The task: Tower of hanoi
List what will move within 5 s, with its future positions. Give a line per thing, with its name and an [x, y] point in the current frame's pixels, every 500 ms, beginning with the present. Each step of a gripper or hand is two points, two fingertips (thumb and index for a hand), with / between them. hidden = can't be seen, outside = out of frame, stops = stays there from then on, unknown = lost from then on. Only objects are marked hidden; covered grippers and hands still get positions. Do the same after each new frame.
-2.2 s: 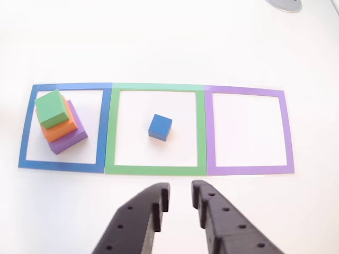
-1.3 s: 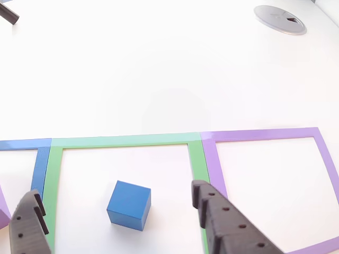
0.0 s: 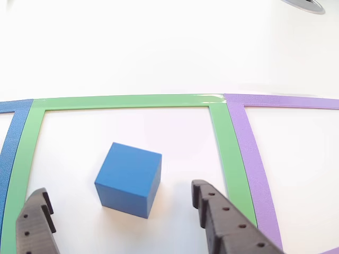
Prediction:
small blue cube: [129, 179] [140, 183] [152, 191] [159, 196] [166, 195] stops
green block: hidden hidden hidden hidden hidden hidden hidden [146, 141] [154, 190] [155, 212] [155, 226]
orange block: hidden hidden hidden hidden hidden [2, 202] [78, 171] [144, 151] [151, 204] hidden hidden
large purple block: hidden hidden hidden hidden hidden [8, 208] [82, 179] [146, 160] [153, 213] hidden hidden
black robot gripper: [41, 189]/[197, 182] [60, 186]/[197, 182] [81, 184]/[197, 182] [117, 182]/[197, 182] [133, 182]/[198, 182] stops

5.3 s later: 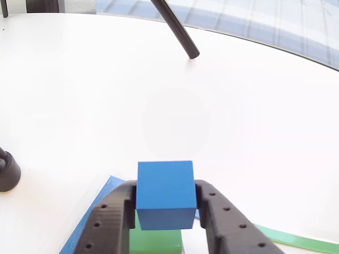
small blue cube: [166, 195] [166, 195] [162, 189] [153, 173] [144, 157] [128, 121] [104, 120] [68, 138] [57, 154] [40, 176] [21, 199]
green block: [156, 234] [159, 228] [158, 215] [150, 191] [142, 168] [128, 130] [105, 129] [71, 146] [65, 163] [53, 182] [39, 202]
orange block: hidden hidden [161, 236] [151, 208] [142, 180] [128, 139] [106, 139] [75, 157] [74, 174] [67, 190] [57, 206]
large purple block: hidden hidden hidden hidden [141, 179] [130, 149] [110, 148] [81, 167] [85, 184] [81, 197] [76, 208]
black robot gripper: [133, 182]/[198, 182] [133, 182]/[198, 182] [137, 182]/[197, 182] [149, 183]/[197, 182] [160, 183]/[197, 182] [165, 184]/[197, 182] [165, 184]/[197, 182] [150, 183]/[197, 182] [163, 184]/[197, 182] [166, 184]/[197, 182] [167, 184]/[197, 182]

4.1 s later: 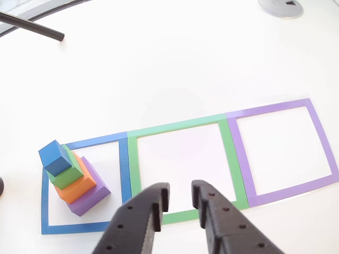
small blue cube: [55, 158] [36, 181] [17, 204] [5, 230] [1, 247] hidden [2, 252] stops
green block: [64, 167] [50, 186] [36, 206] [22, 228] [17, 247] [21, 252] [18, 250] [16, 248] stops
orange block: [74, 177] [65, 193] [56, 209] [43, 226] [38, 241] [41, 248] [37, 245] [35, 244] stops
large purple block: [85, 188] [80, 199] [75, 210] [64, 221] [58, 234] [61, 242] [58, 239] [56, 237] stops

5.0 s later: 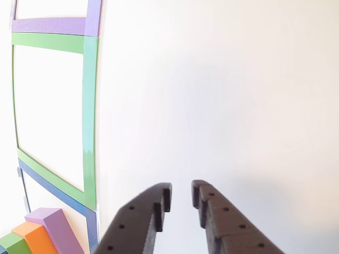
orange block: [35, 243] [35, 243] [35, 243] [31, 242] [11, 235] hidden hidden hidden hidden hidden hidden
large purple block: [55, 237] [55, 237] [55, 237] [50, 235] [26, 225] hidden hidden hidden hidden hidden hidden
human hand: outside outside outside [40, 246]/[7, 227] [36, 228]/[2, 199] outside outside outside outside outside outside

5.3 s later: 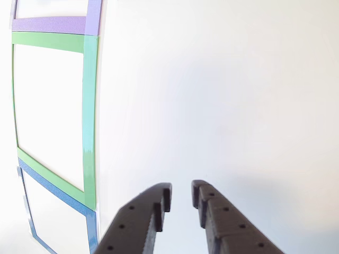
small blue cube: hidden hidden [257, 54] [210, 143] [202, 172] [196, 134] [161, 108] [137, 165] [119, 176] [119, 186] [137, 202]
green block: hidden hidden [258, 74] [205, 157] [196, 181] [190, 143] [158, 120] [135, 182] [119, 199] [119, 212] [134, 229]
orange block: hidden hidden [261, 93] [201, 170] [191, 192] [186, 153] [156, 134] [135, 199] [120, 221] [121, 234] [133, 247]
large purple block: hidden hidden [266, 109] [204, 184] [192, 203] [185, 163] [158, 146] [139, 214] [126, 240] [125, 247] [133, 253]
black robot gripper: [167, 184]/[197, 182] [167, 184]/[197, 182] [167, 184]/[197, 182] [166, 184]/[197, 182] [161, 184]/[197, 182] [129, 182]/[197, 182] [84, 183]/[197, 182] [79, 183]/[197, 182] [33, 193]/[197, 182] [14, 196]/[197, 182] [28, 192]/[197, 182]

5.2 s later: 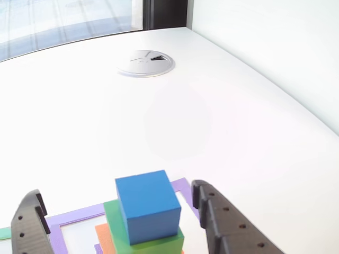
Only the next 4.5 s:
small blue cube: [148, 207] [168, 208] [168, 206] stops
green block: [144, 233] [164, 234] [168, 234] [176, 241] [186, 222] [197, 162] [222, 142] [267, 157] [305, 151] [329, 139]
orange block: [140, 250] [158, 251] [165, 251] [170, 252] [178, 230] [192, 172] [216, 152] [257, 167] [292, 170] [319, 170]
large purple block: [138, 253] [155, 253] hidden hidden hidden [196, 158] [214, 161] [252, 178] [283, 187] [310, 194]
black robot gripper: [35, 190]/[197, 182] [71, 184]/[197, 182] [123, 182]/[197, 182] [133, 182]/[198, 182] stops

